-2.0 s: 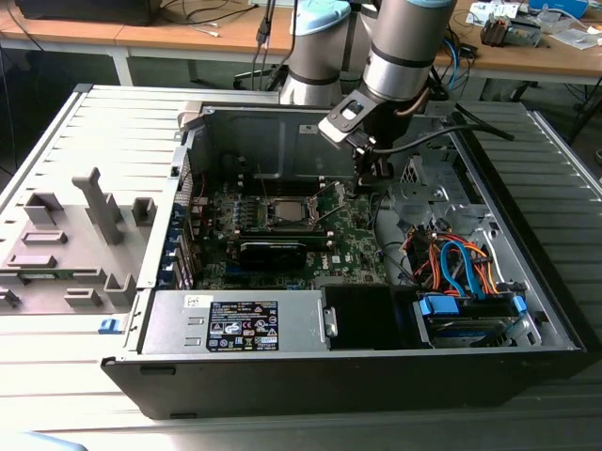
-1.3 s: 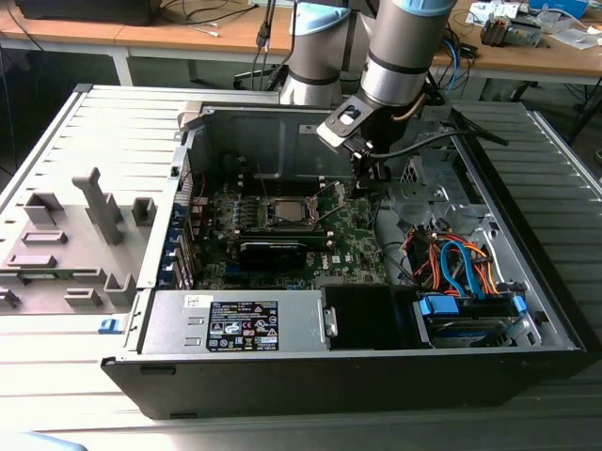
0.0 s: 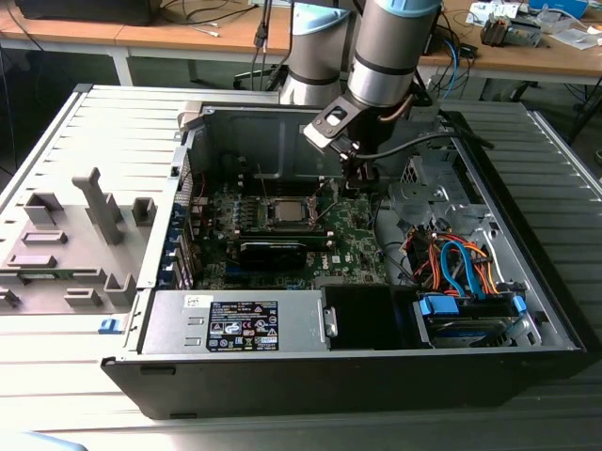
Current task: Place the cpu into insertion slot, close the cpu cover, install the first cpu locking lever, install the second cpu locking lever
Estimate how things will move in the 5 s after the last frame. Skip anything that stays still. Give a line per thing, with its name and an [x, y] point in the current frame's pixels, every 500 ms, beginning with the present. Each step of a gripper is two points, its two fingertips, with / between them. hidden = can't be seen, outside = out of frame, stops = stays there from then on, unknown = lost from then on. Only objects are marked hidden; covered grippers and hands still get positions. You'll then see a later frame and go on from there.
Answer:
metal cpu locking lever: [325, 211] [325, 211] [325, 211] [323, 210] [321, 209] [318, 209] [315, 208] [313, 208] [311, 208] [310, 208] [307, 209]
gripper: [347, 196]/[347, 195] [346, 196]/[346, 196] [344, 196]/[344, 196] [340, 196]/[340, 196] [336, 196]/[335, 196] [330, 196]/[330, 196] [325, 196]/[325, 196] [321, 196]/[321, 196] [319, 196]/[319, 196] [315, 198]/[315, 198] [307, 200]/[307, 200]

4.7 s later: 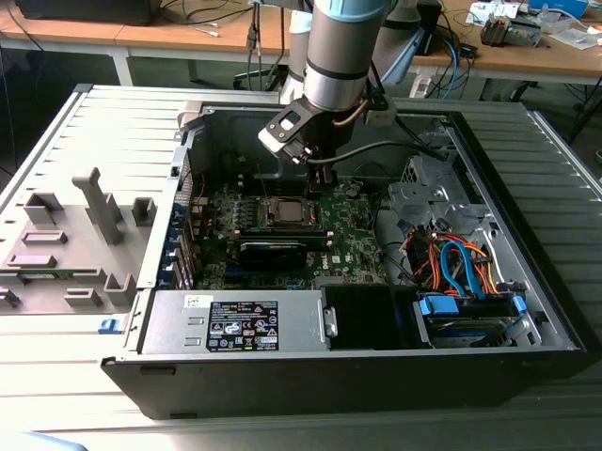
metal cpu locking lever: [309, 209] [305, 209] [301, 211] [296, 214] [294, 216] stops
gripper: [313, 199]/[313, 198] [302, 201]/[302, 200] [293, 203]/[293, 203] [286, 206]/[286, 206] [282, 209]/[282, 209] [281, 212]/[281, 212] [280, 214]/[280, 214] [281, 214]/[281, 214] [288, 213]/[288, 212] [292, 206]/[292, 206] [293, 199]/[293, 199]

